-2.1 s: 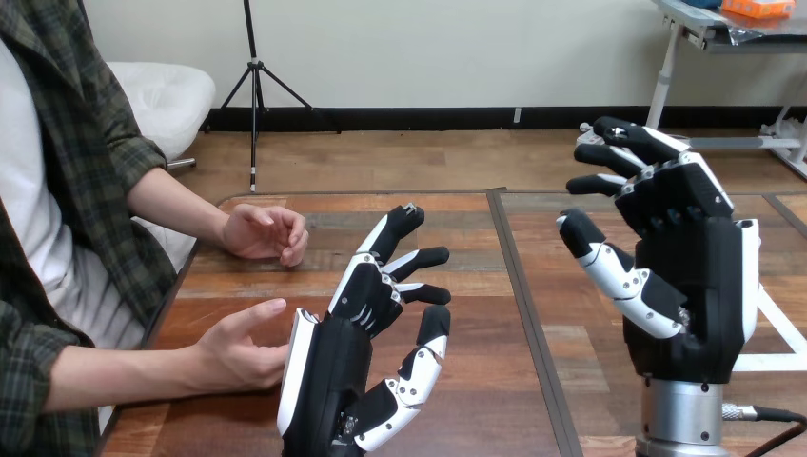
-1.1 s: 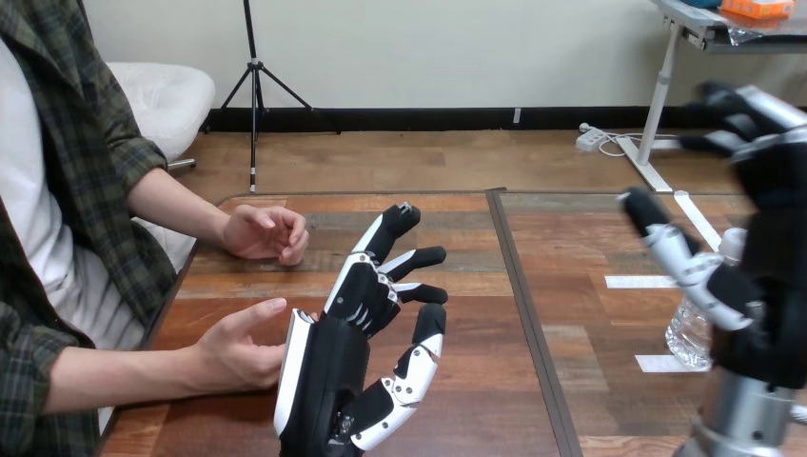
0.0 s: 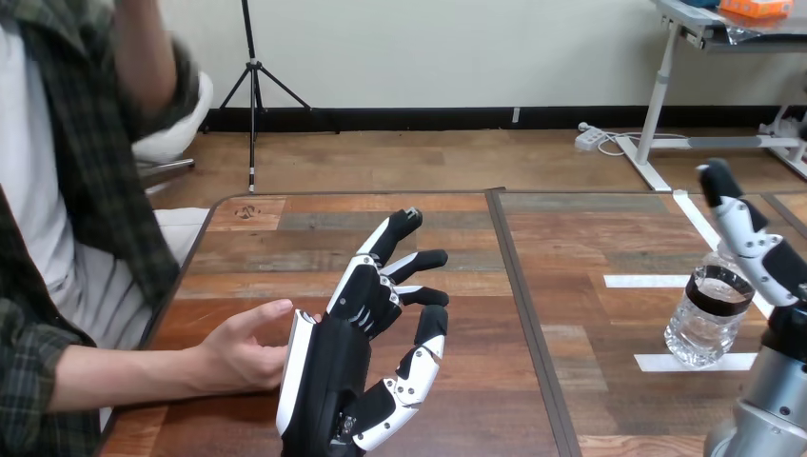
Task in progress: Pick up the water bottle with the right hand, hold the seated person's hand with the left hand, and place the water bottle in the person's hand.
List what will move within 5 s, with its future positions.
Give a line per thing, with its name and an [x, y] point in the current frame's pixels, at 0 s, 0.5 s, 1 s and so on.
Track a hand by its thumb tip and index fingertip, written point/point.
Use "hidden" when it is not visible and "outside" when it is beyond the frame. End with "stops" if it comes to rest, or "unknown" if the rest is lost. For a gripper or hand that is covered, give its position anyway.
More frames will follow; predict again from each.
right robot hand: [710, 165]/[805, 69] [719, 177]/[805, 95] [703, 180]/[793, 111] [682, 191]/[770, 128] [659, 206]/[745, 141] [648, 218]/[728, 160] [656, 216]/[734, 158] [654, 216]/[732, 158] [653, 216]/[730, 159] [652, 216]/[728, 159] [649, 212]/[721, 155]
human hand on the left: [291, 306]/[306, 347] [286, 306]/[301, 319] [283, 305]/[300, 317] [284, 309]/[301, 319] [286, 318]/[303, 322] [285, 318]/[300, 318] [284, 317]/[298, 318] stops

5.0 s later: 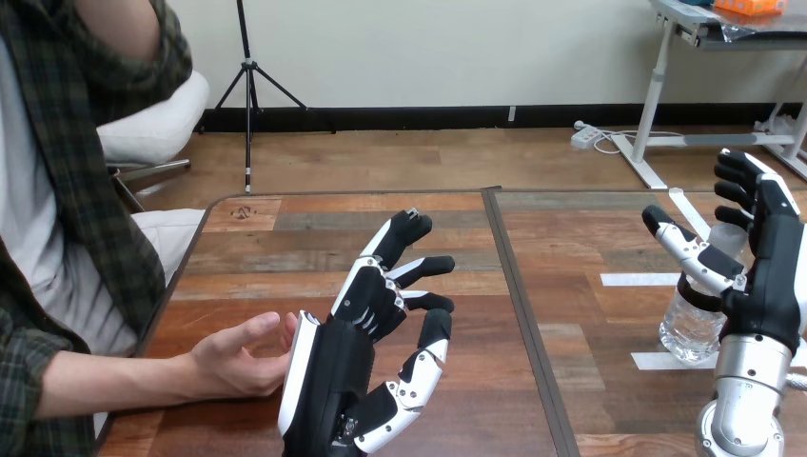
clear water bottle: [701, 300] [691, 298] [670, 290] [653, 289] [637, 287] [624, 287] [616, 287] stops
right robot hand: [649, 212]/[721, 155] [641, 206]/[709, 150] [619, 211]/[680, 153] [596, 217]/[654, 155] [580, 217]/[638, 153] [567, 217]/[623, 151] [560, 217]/[612, 151] [558, 217]/[606, 152] [558, 219]/[603, 151] [563, 214]/[610, 143] [577, 199]/[631, 125]
human hand on the right: outside outside [224, 32]/[240, 44] [277, 162]/[300, 181] [290, 202]/[306, 222] [288, 220]/[305, 238] [288, 227]/[305, 244] [289, 228]/[305, 244] [290, 231]/[304, 247] stops

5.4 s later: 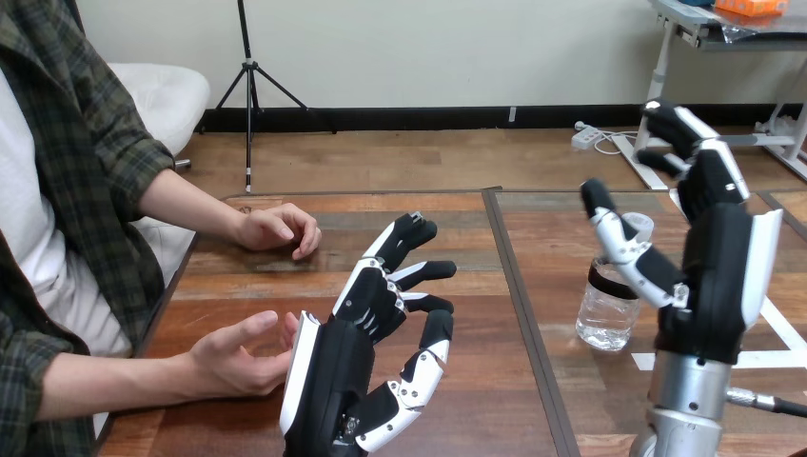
right robot hand: [589, 187]/[648, 110] [608, 178]/[673, 102] [608, 189]/[683, 114] [599, 203]/[681, 134] [595, 215]/[675, 150] [592, 228]/[669, 165] [589, 238]/[664, 178] [587, 248]/[659, 187] [584, 257]/[655, 197] [578, 265]/[650, 210] [572, 273]/[646, 222]
human hand on the right: [293, 236]/[303, 251] [293, 238]/[303, 252] [293, 242]/[303, 253] [295, 245]/[303, 255] [295, 249]/[303, 255] stops

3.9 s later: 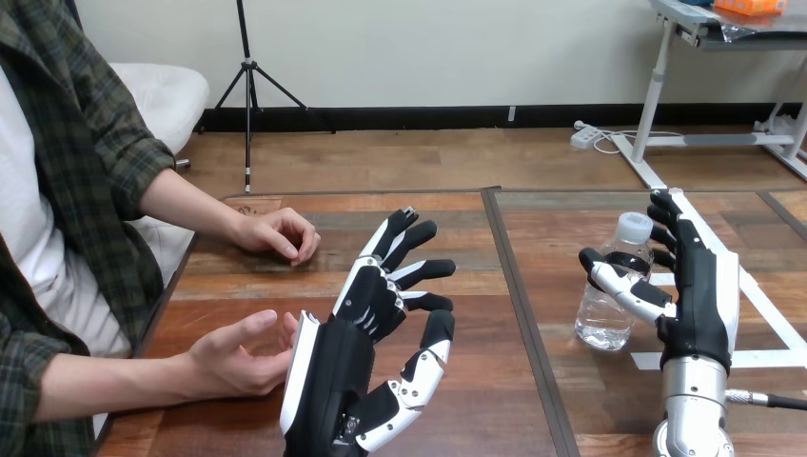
right robot hand: [585, 255]/[656, 194] [579, 263]/[651, 207] [573, 271]/[647, 220] [567, 276]/[642, 229] [563, 272]/[635, 231] [561, 270]/[628, 236] [560, 266]/[617, 242] [559, 261]/[606, 247] [563, 260]/[597, 250] [560, 257]/[592, 247] [557, 251]/[590, 238]

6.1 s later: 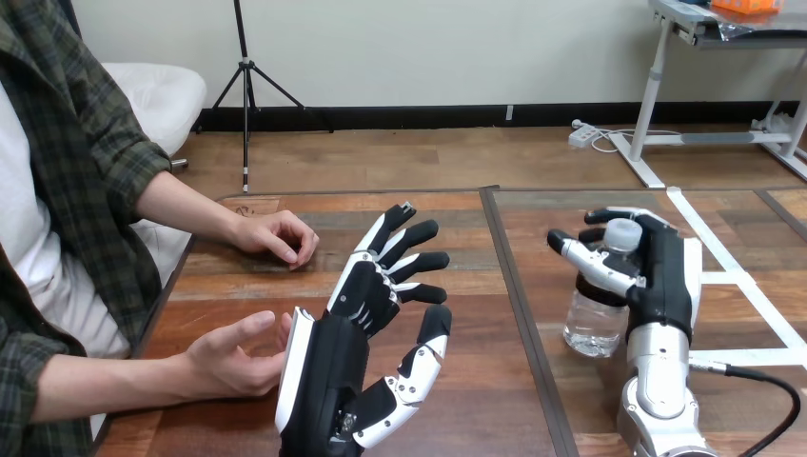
clear water bottle: [603, 292] [598, 291] [594, 291] [588, 292] [580, 292] stops
left robot hand: [439, 308]/[412, 207] [435, 307]/[412, 210] [432, 306]/[411, 213] [430, 306]/[414, 217] [432, 308]/[413, 219] [434, 311]/[411, 219] [443, 317]/[413, 219] [451, 322]/[417, 221] [455, 324]/[421, 222] stops
right robot hand: [552, 236]/[588, 217] [546, 232]/[580, 208] [539, 229]/[573, 199] [531, 231]/[565, 193] [522, 261]/[563, 206] [527, 277]/[576, 213] [527, 288]/[575, 222] [531, 290]/[577, 227] [529, 292]/[566, 228] [535, 299]/[561, 232] [539, 297]/[559, 230]

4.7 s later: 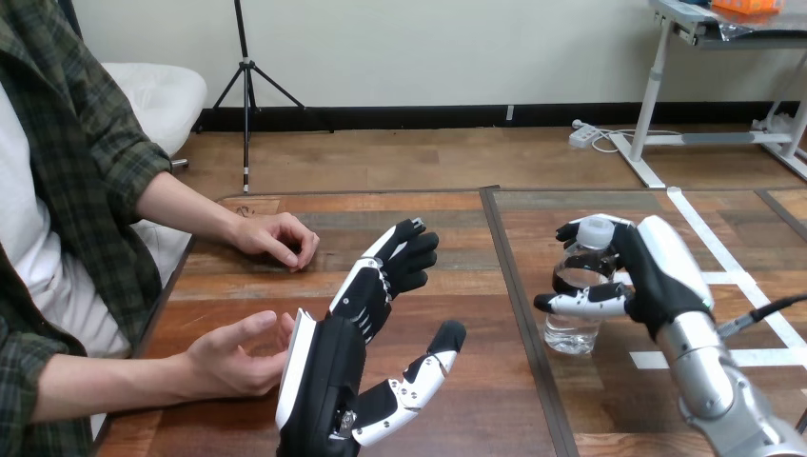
right robot hand: [537, 302]/[559, 234] [540, 294]/[559, 227] [536, 297]/[555, 231] [538, 303]/[557, 241] [537, 306]/[556, 245] [536, 309]/[554, 247] [536, 309]/[553, 249] [533, 308]/[550, 255] [529, 310]/[548, 263] stops

